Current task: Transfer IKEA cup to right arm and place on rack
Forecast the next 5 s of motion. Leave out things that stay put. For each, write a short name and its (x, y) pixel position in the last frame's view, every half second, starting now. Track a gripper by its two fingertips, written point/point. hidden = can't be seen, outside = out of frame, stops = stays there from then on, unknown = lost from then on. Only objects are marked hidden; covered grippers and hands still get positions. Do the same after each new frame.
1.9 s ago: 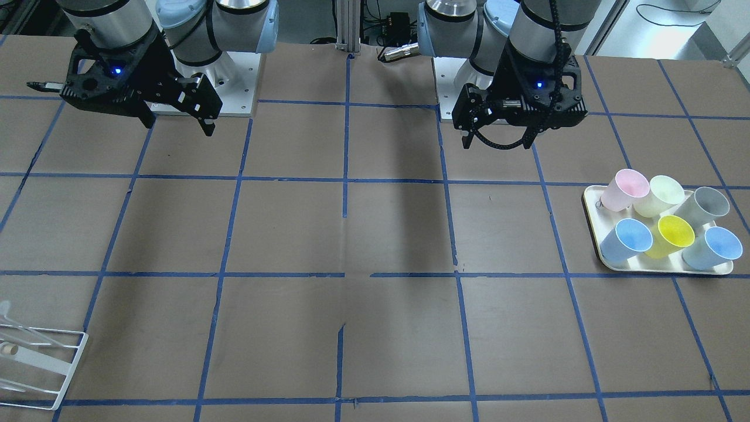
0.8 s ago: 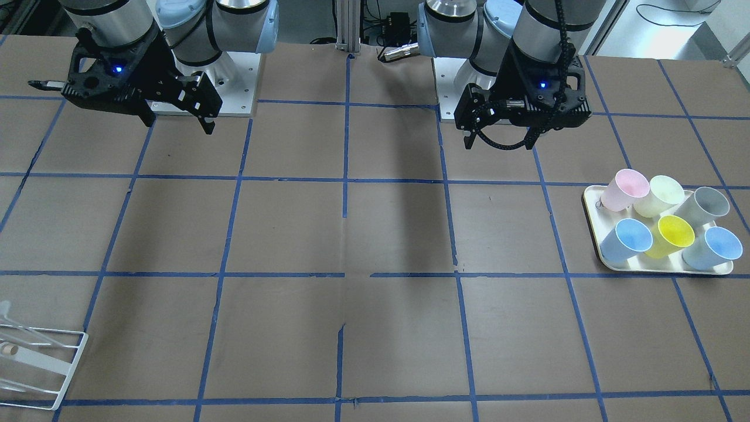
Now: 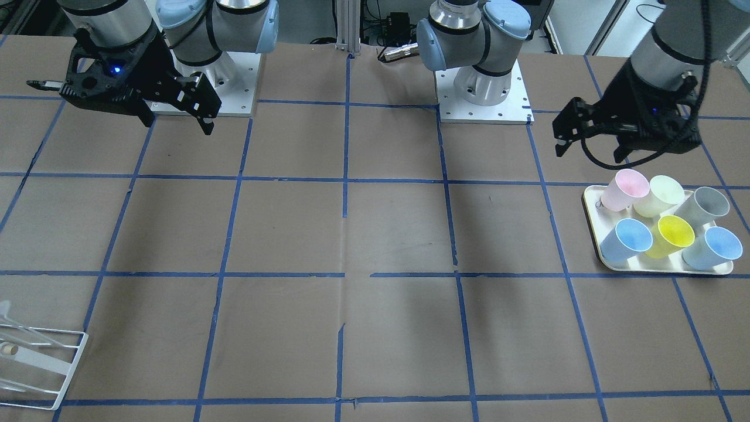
yellow plastic cup: (670, 236) (670, 236) (670, 236) (670, 236) (670, 236) (670, 236) (670, 237) (670, 238) (664, 225) (651, 198) (622, 167)
robot's left gripper: (610, 159)/(557, 153) (664, 188)/(613, 171) (697, 203)/(652, 181) (724, 234)/(684, 204) (717, 249)/(684, 216) (703, 257)/(675, 225) (694, 261)/(671, 236) (684, 254)/(678, 247) (690, 249)/(689, 248) (694, 228)/(693, 227) (640, 183)/(639, 182)
robot's right gripper: (208, 131)/(155, 124) (210, 133)/(157, 126) (211, 134)/(158, 127) (211, 133)/(158, 127) (212, 133)/(159, 127) (230, 137)/(178, 136) (272, 131)/(226, 143) (297, 128)/(259, 147) (318, 99)/(295, 133) (329, 79)/(316, 123) (329, 71)/(327, 117)

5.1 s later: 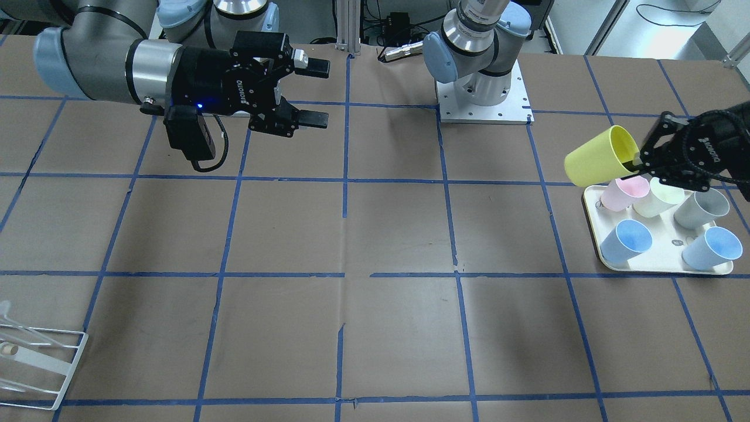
yellow plastic cup: (601, 156) (532, 133) (477, 129) (423, 127) (376, 125) (371, 125) (366, 124) (362, 123) (357, 124) (352, 125) (328, 144)
robot's left gripper: (616, 173)/(616, 172) (542, 148)/(541, 147) (483, 147)/(483, 146) (415, 147)/(415, 146) (382, 147)/(382, 146) (376, 147)/(376, 146) (375, 147)/(375, 146) (368, 144)/(368, 143) (367, 146)/(367, 138) (383, 160)/(385, 112) (431, 145)/(429, 98)
robot's right gripper: (328, 74)/(328, 119) (327, 100)/(328, 138) (325, 102)/(330, 138) (326, 102)/(334, 137) (322, 102)/(334, 136) (321, 110)/(334, 143) (337, 104)/(348, 138) (345, 108)/(353, 134) (345, 110)/(353, 134) (340, 113)/(348, 136) (309, 125)/(321, 146)

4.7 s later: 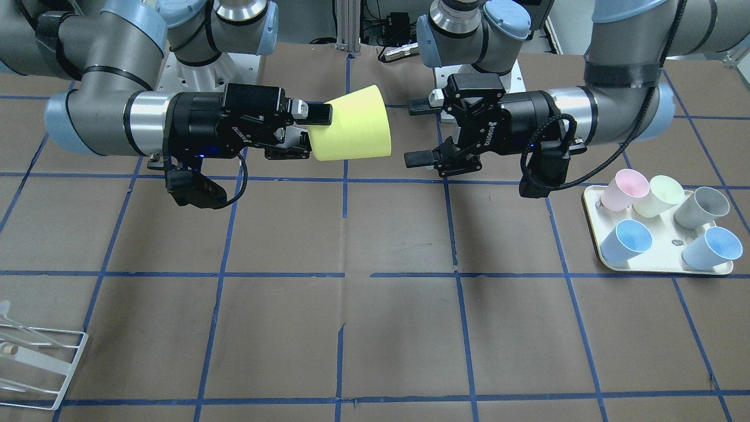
yellow plastic cup: (350, 125) (310, 158) (272, 193) (195, 209) (119, 225) (69, 243) (40, 264) (12, 284) (9, 295) (12, 303) (16, 307)
robot's left gripper: (403, 158)/(405, 109) (444, 130)/(437, 84) (447, 140)/(412, 116) (464, 154)/(412, 146) (513, 161)/(455, 161) (538, 168)/(480, 171) stops
robot's right gripper: (331, 116)/(340, 138) (284, 139)/(298, 158) (265, 182)/(262, 196) (220, 210)/(200, 215) (139, 222)/(106, 220) (67, 232)/(21, 234) (18, 256)/outside (7, 274)/outside (10, 287)/outside (16, 293)/outside (22, 297)/outside

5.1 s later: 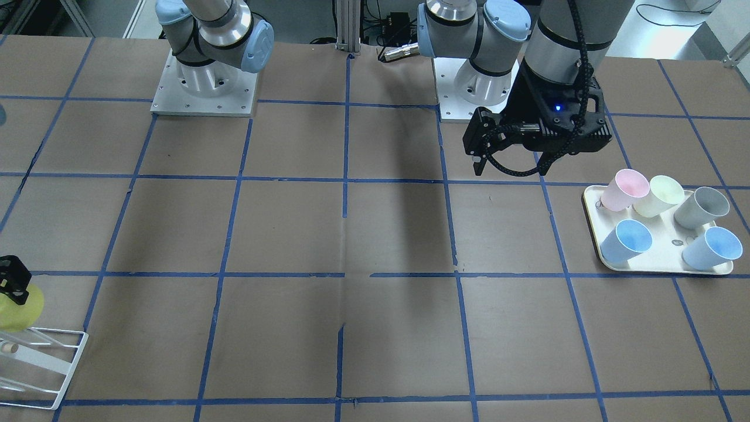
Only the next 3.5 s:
robot's right gripper: (23, 298)/outside (29, 300)/outside (29, 291)/outside (45, 222)/outside (129, 170)/(69, 169) (206, 133)/(148, 136) (217, 123)/(162, 125) (215, 126)/(161, 126)

